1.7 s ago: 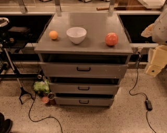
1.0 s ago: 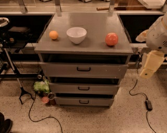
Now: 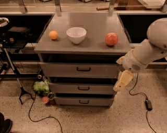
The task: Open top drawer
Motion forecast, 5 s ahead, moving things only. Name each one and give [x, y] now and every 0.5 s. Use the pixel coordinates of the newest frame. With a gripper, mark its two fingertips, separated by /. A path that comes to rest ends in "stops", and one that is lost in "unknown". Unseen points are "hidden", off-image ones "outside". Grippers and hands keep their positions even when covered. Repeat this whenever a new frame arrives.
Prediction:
robot gripper: [115, 90]/[117, 62] [104, 88]/[107, 65] [97, 85]/[102, 65] [92, 82]/[100, 64] [89, 79]/[100, 64] [86, 78]/[97, 63] [83, 77]/[95, 63] [81, 76]/[94, 63] [79, 75]/[94, 63] [78, 74]/[94, 64] [77, 74]/[93, 64]

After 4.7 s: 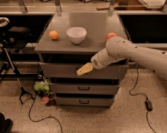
grey top drawer: [84, 67] [84, 67] [84, 67] [84, 67] [84, 67] [84, 67] [84, 67] [84, 68] [84, 68] [84, 70] [84, 71]
robot gripper: [78, 74]/[94, 64] [76, 74]/[93, 64] [75, 74]/[92, 64] [74, 74]/[90, 64] [73, 75]/[89, 64] [72, 74]/[89, 64] [73, 74]/[89, 65] [73, 73]/[90, 65] [73, 73]/[91, 66] [74, 73]/[92, 68] [75, 74]/[93, 70]

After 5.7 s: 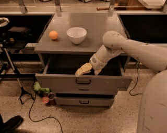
grey top drawer: [84, 73] [83, 75] [83, 76] [83, 77] [83, 78] [83, 80] [83, 81] stops
robot gripper: [77, 75]/[96, 75] [78, 77]/[99, 78] [79, 78]/[102, 81] [81, 79]/[106, 83] [82, 80]/[108, 86] [84, 81]/[111, 89] [86, 80]/[114, 91] [87, 79]/[116, 92] [88, 79]/[117, 92] [88, 79]/[116, 90] [86, 77]/[114, 86]

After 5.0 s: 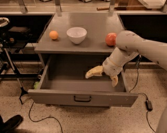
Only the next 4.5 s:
grey top drawer: [83, 81] [83, 81] [83, 82] [83, 82] [83, 84] [83, 85] [83, 87] stops
robot gripper: [86, 77]/[114, 86] [85, 79]/[112, 88] [83, 81]/[111, 91] [83, 82]/[110, 93] [83, 85]/[110, 95] [83, 88]/[111, 98] [83, 92]/[111, 101] [87, 87]/[114, 95] [91, 82]/[118, 89] [93, 79]/[121, 85]

